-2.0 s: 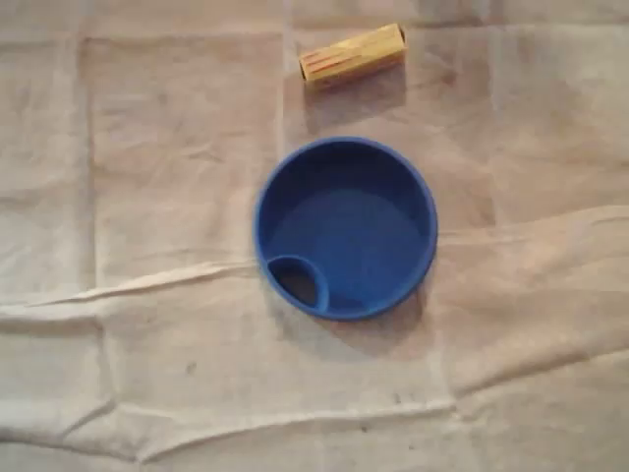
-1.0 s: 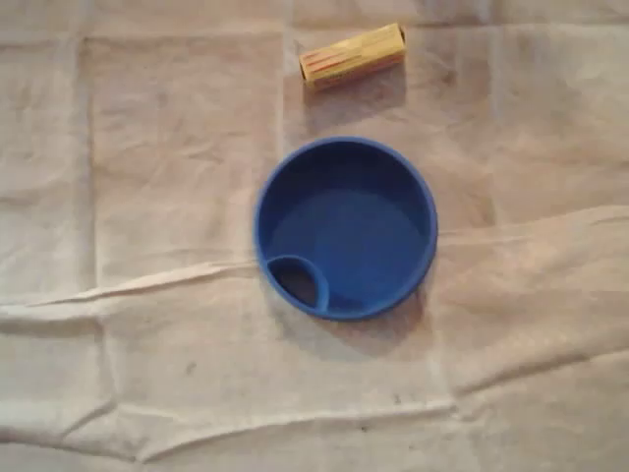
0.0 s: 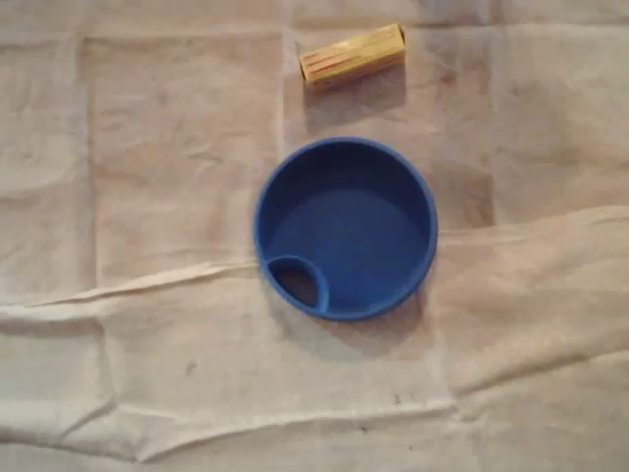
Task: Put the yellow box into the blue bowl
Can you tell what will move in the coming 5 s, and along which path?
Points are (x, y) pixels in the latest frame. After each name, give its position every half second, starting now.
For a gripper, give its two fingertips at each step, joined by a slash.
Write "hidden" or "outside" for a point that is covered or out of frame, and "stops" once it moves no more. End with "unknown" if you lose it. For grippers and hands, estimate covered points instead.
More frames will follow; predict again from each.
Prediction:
black robot gripper: outside outside (461, 11)/(455, 6) (400, 11)/(394, 4) (402, 50)/(392, 10) (403, 56)/(391, 13) (398, 67)/(389, 20) (399, 67)/(390, 20) (397, 73)/(389, 23) (398, 71)/(388, 24) (391, 64)/(385, 26)

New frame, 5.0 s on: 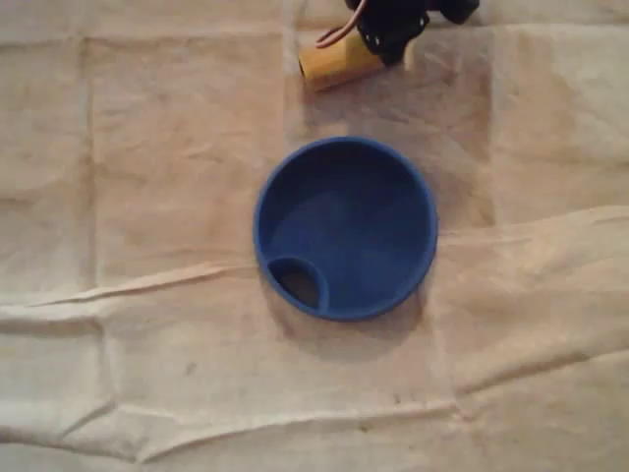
yellow box: (353, 57) (348, 51) (347, 39) (352, 46) (367, 81) (371, 124) (359, 177) (347, 220) (337, 223) stops
black robot gripper: (391, 64)/(385, 26) (385, 47)/(380, 25) (385, 36)/(380, 12) (392, 43)/(385, 17) (408, 79)/(398, 48) (413, 122)/(403, 89) (403, 177)/(395, 147) (391, 223)/(386, 194) (378, 231)/(374, 196) (376, 242)/(369, 197) (362, 220)/(357, 186)

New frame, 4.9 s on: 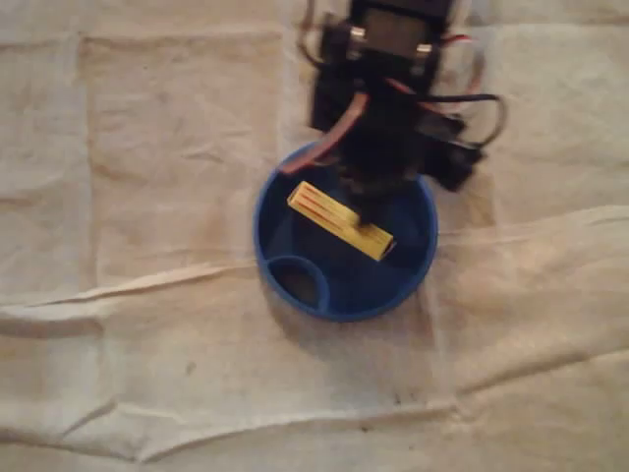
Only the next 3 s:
black robot gripper: (363, 227)/(358, 190) (359, 192)/(355, 169) (371, 101)/(367, 90) outside outside outside outside

